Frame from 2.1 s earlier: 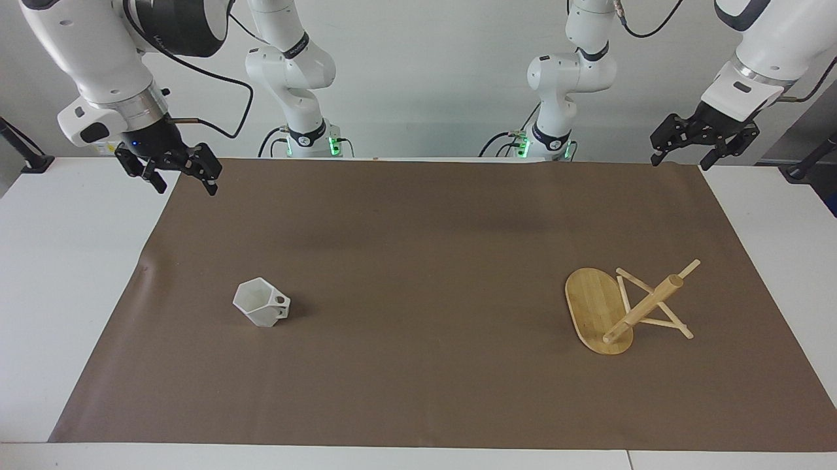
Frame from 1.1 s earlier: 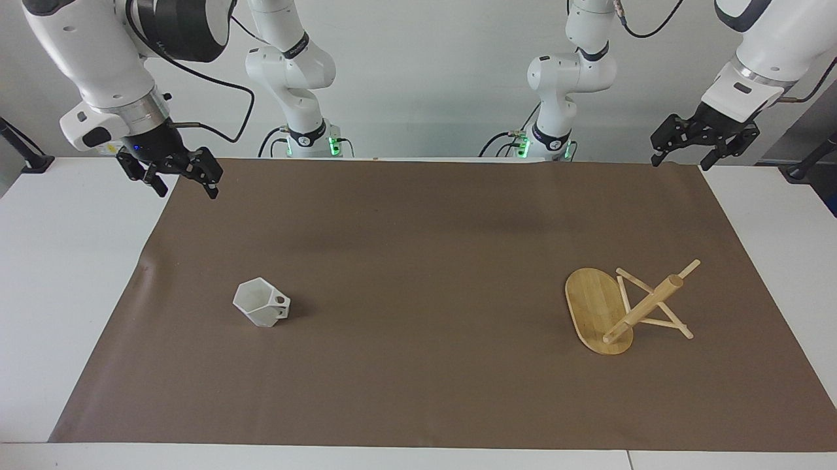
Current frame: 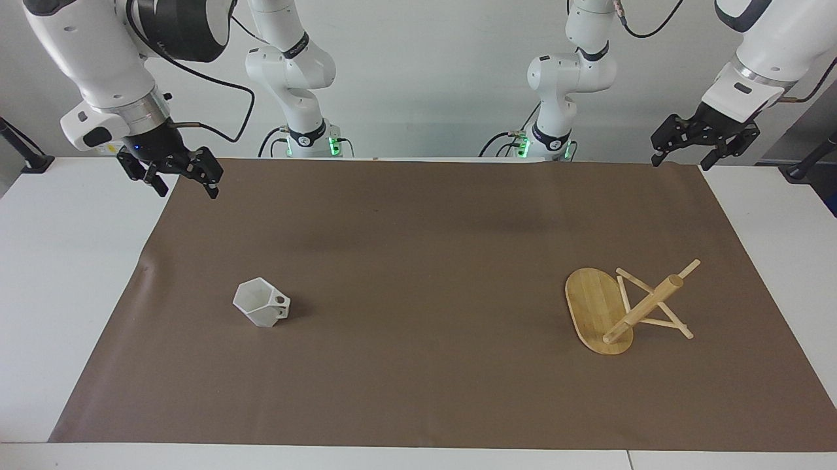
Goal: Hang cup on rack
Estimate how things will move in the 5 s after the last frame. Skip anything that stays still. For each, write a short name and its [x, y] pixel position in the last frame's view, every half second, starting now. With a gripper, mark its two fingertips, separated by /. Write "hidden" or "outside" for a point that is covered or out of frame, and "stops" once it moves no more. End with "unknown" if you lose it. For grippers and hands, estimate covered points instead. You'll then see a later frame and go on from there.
robot's right gripper: [167, 193]/[213, 195] [167, 193]/[213, 195] [167, 193]/[213, 195] [166, 194]/[213, 195] [162, 204]/[209, 205] [177, 235]/[221, 237] [189, 275]/[231, 277] [199, 292]/[240, 293] [207, 299]/[247, 301] [214, 299]/[252, 301] [222, 301]/[248, 303]

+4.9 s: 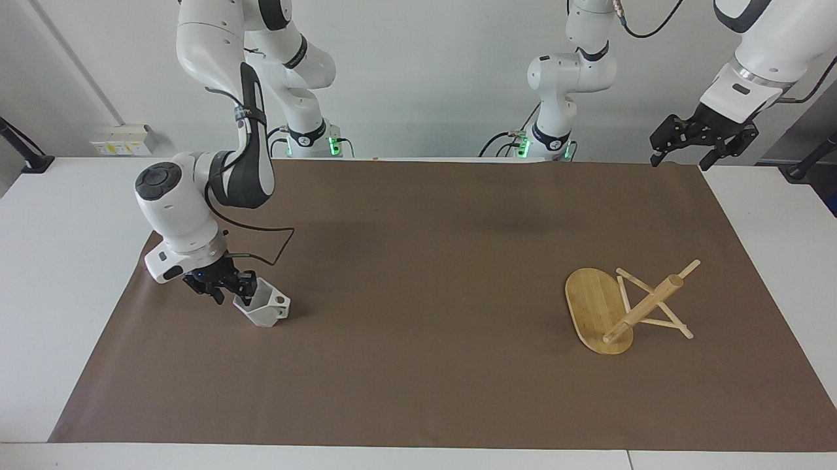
white hexagonal cup: [262, 302] [262, 302] [263, 302] [263, 301] [271, 296] [330, 275] [411, 249] [475, 221] [503, 210] [513, 207] [521, 202]
robot's left gripper: [657, 163]/[703, 166] [655, 163]/[702, 166] [654, 163]/[701, 166] [654, 163]/[700, 167] [653, 163]/[699, 166] [653, 164]/[697, 165] [628, 180]/[660, 167] [589, 193]/[605, 171] [566, 203]/[563, 173] [574, 227]/[561, 193] [566, 244]/[553, 206]
robot's right gripper: [221, 301]/[248, 302] [236, 303]/[245, 304] [239, 303]/[242, 303] [240, 303]/[242, 303] [269, 286]/[270, 286] [344, 269]/[345, 269] [400, 249]/[402, 249] [451, 226]/[453, 225] [484, 214]/[485, 213] [490, 211]/[491, 211] [499, 206]/[501, 205]

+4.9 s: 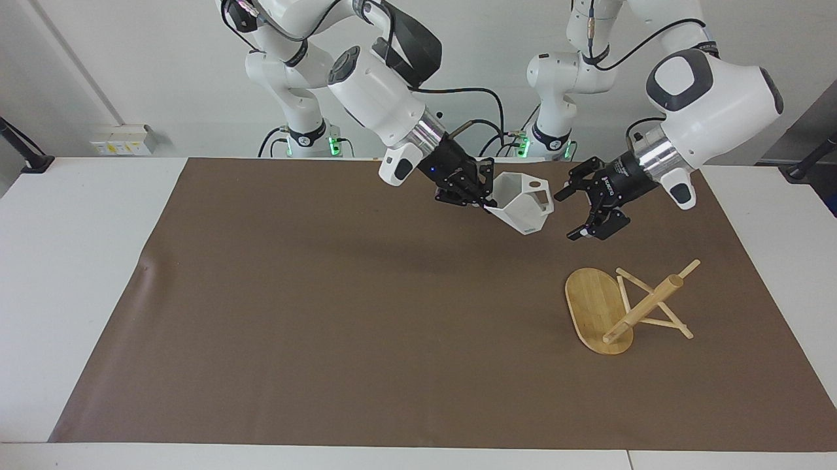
white hexagonal cup: [519, 202] [528, 198] [530, 197] [530, 197] [530, 197] [530, 197] [531, 196] [536, 201] [545, 217] [565, 248] [589, 272]
robot's left gripper: [568, 245]/[555, 207] [556, 231]/[549, 192] [551, 228]/[545, 190] [549, 227]/[542, 188] [542, 226]/[536, 187] [542, 226]/[535, 188] [540, 224]/[535, 195] [543, 222]/[537, 193] [560, 241]/[546, 212] [581, 260]/[560, 234] [609, 275]/[582, 254]
robot's right gripper: [498, 206]/[499, 205] [502, 205]/[504, 204] [502, 205]/[504, 204] [503, 205]/[504, 204] [503, 204]/[505, 204] [503, 204]/[505, 204] [503, 204]/[505, 203] [495, 208]/[512, 199] [480, 209]/[518, 192] [471, 213]/[509, 196] [399, 211]/[439, 192]

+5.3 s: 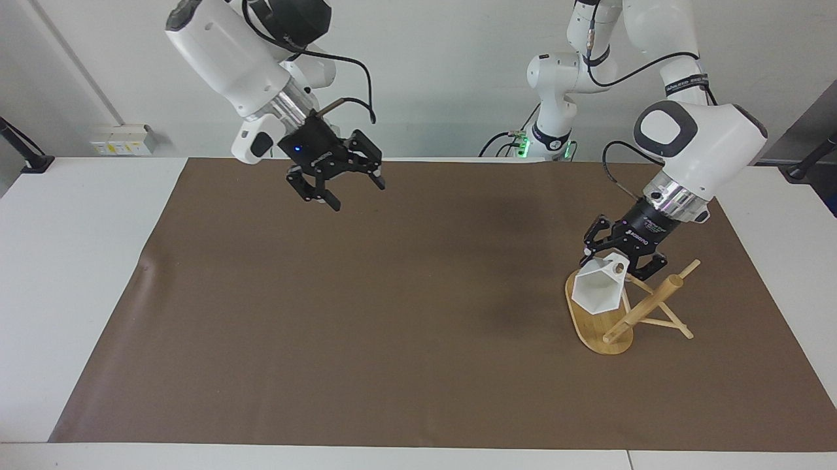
white hexagonal cup: [600, 283] [608, 292] [616, 297] [623, 302] stops
robot's left gripper: [612, 285]/[584, 265] [616, 292]/[587, 277] [621, 296]/[592, 282] [625, 298]/[597, 287] [628, 298]/[601, 289] [627, 298]/[601, 290] [625, 296]/[599, 288] [632, 284]/[602, 274] [628, 254]/[594, 232] [625, 233]/[595, 203] [621, 219]/[606, 187]
robot's right gripper: [341, 207]/[382, 187] [217, 195]/[263, 184] [155, 193]/[204, 192] [145, 191]/[193, 191] [149, 191]/[198, 192] stops

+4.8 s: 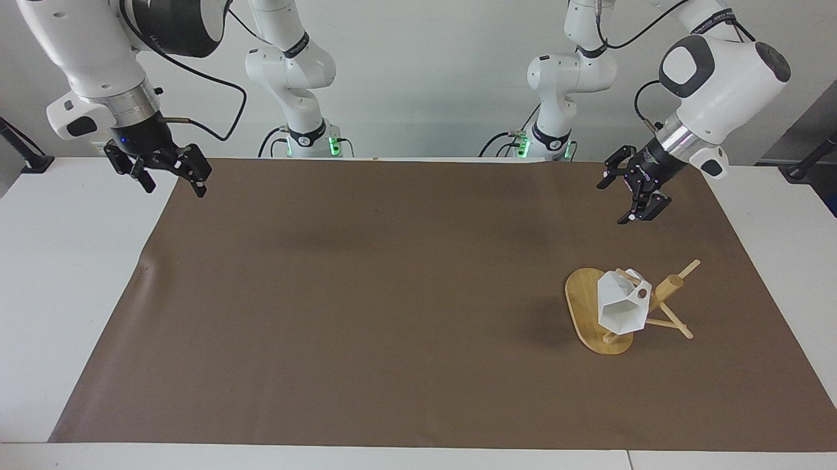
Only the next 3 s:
robot's left gripper: [622, 223]/[601, 191] [620, 210]/[622, 182] [624, 197]/[648, 181] [634, 185]/[676, 185] [643, 176]/[688, 179] [633, 176]/[679, 181] [633, 175]/[679, 179]

